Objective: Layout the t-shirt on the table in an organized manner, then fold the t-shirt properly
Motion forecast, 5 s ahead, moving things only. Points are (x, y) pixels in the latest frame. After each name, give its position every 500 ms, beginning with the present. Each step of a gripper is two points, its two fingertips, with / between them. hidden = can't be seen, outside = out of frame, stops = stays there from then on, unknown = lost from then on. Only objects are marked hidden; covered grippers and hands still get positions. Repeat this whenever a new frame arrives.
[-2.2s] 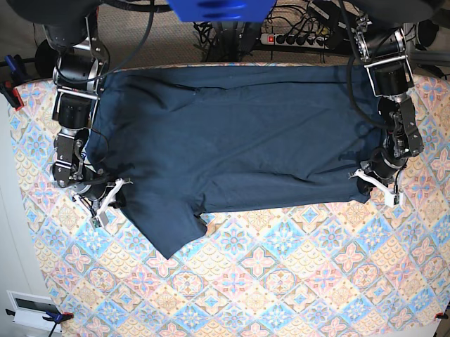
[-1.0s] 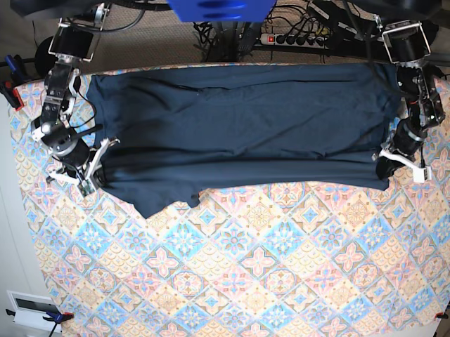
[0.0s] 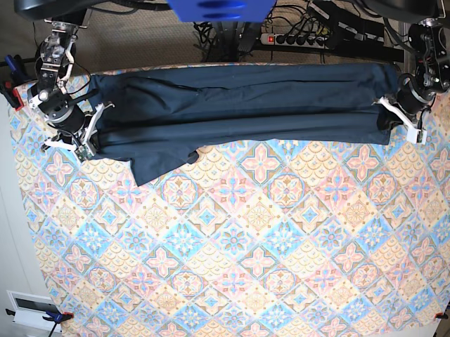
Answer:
dark blue t-shirt: (232, 110) (232, 109) (233, 107) (233, 107) (233, 107) (233, 107) (233, 107) (234, 107) (238, 106) (241, 104) (243, 104)
robot's left gripper: (380, 127)/(379, 126) (380, 110)/(375, 109) (404, 127)/(393, 129) (408, 131)/(397, 133) (403, 132)/(392, 135) (405, 134)/(394, 137) (405, 134)/(394, 137) (405, 134)/(393, 137) (405, 135)/(394, 138) (405, 135)/(393, 138) (408, 122)/(397, 124)
robot's right gripper: (92, 143)/(91, 144) (98, 126)/(94, 129) (94, 130)/(81, 139) (112, 161)/(99, 169) (128, 174)/(116, 183) (145, 171)/(133, 179) (151, 165)/(140, 172) (157, 169)/(157, 170) (149, 115)/(149, 115) (151, 95)/(150, 96) (147, 86)/(135, 95)

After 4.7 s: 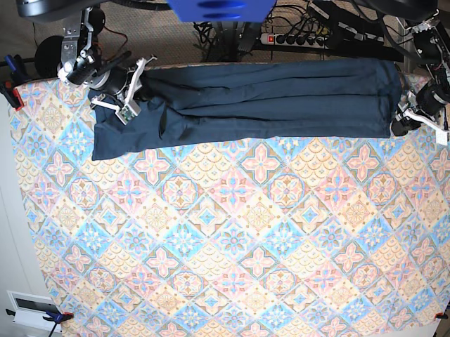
dark blue t-shirt: (243, 104) (243, 104) (243, 104) (244, 105) (249, 109) (254, 113) (250, 113) (241, 111) stops
robot's left gripper: (404, 130)/(393, 134) (405, 116)/(392, 117) (392, 106)/(373, 108) (371, 102)/(367, 102) (395, 125)/(394, 125) (406, 145)/(405, 145) (356, 138)/(355, 138) (319, 134)/(318, 134) (307, 129)/(306, 129) (356, 150)/(341, 147) (374, 131)/(359, 132)
robot's right gripper: (148, 89)/(146, 90) (147, 93)/(135, 102) (147, 97)/(135, 106) (148, 103)/(136, 112) (147, 104)/(135, 113) (147, 121)/(135, 130) (131, 125)/(118, 132) (112, 129)/(99, 135) (112, 129)/(99, 135) (113, 127)/(100, 133) (120, 98)/(107, 102)

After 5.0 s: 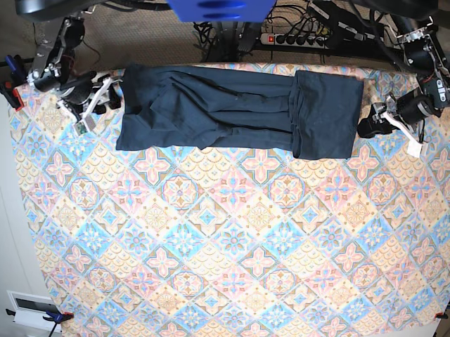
robot's right gripper: (120, 98)/(107, 102) (134, 111)/(123, 113) (116, 127)/(105, 129) (143, 127)/(132, 133) (146, 98)/(134, 103) (125, 111)/(113, 115) (137, 104)/(120, 108) (130, 116)/(114, 116) (140, 116)/(124, 117) (160, 112)/(146, 114) (160, 103)/(151, 104)

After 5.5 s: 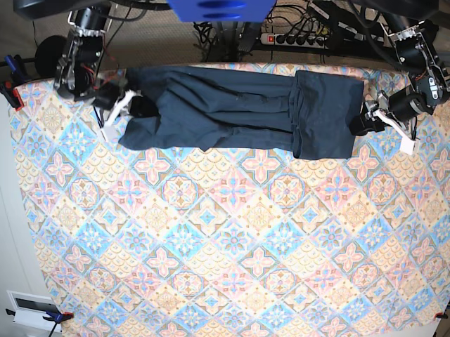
dark blue t-shirt: (243, 112) (216, 128) (199, 140) (228, 139) (246, 137) (246, 137) (247, 137) (247, 133) stops
robot's left gripper: (367, 128)/(352, 130) (369, 133)/(354, 134) (364, 135)/(349, 136) (353, 132)/(338, 133) (296, 125)/(294, 124) (278, 136)/(276, 135) (277, 135)/(276, 135) (279, 133)/(278, 132) (331, 124)/(312, 126) (289, 115)/(269, 108) (297, 88)/(276, 76)
robot's right gripper: (157, 105)/(155, 105) (118, 135)/(116, 135) (117, 165)/(115, 165) (204, 163)/(202, 165) (237, 147)/(235, 149) (246, 133)/(245, 135) (270, 127)/(264, 143) (203, 154)/(192, 165) (224, 144)/(215, 156) (231, 154)/(225, 163) (221, 148)/(215, 157)

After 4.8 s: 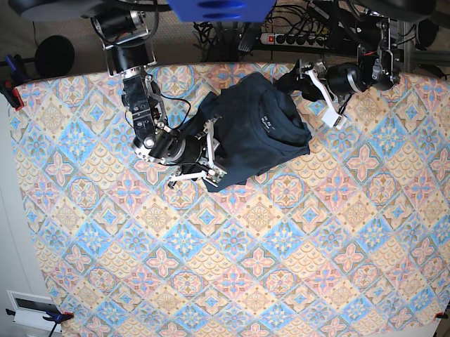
robot's left gripper: (302, 95)/(281, 86) (297, 100)/(275, 88) (259, 84)/(255, 82) (298, 93)/(294, 92) (305, 116)/(292, 112) (293, 125)/(275, 121) (295, 115)/(282, 116) (289, 125)/(279, 127) (286, 131)/(276, 133) (275, 143)/(274, 144) (282, 156)/(281, 156)
robot's right gripper: (217, 152)/(211, 161) (221, 148)/(216, 157) (220, 148)/(215, 157) (219, 150)/(214, 159) (203, 165)/(196, 173) stops

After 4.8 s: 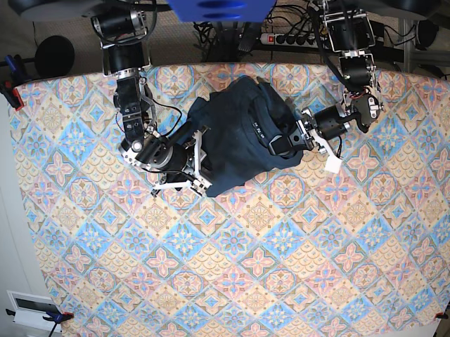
dark blue t-shirt: (240, 136) (257, 138) (257, 136) (257, 136) (257, 136) (257, 136) (256, 138) (256, 139) (255, 139) (254, 137) (264, 135)
robot's left gripper: (272, 151)/(272, 151) (292, 155)/(291, 156) (320, 134)/(310, 136) (283, 116)/(273, 112) (272, 95)/(260, 92) (274, 96)/(262, 94) (274, 110)/(262, 108) (296, 118)/(284, 117) (274, 122)/(262, 120) (268, 127)/(267, 126) (291, 117)/(290, 117)

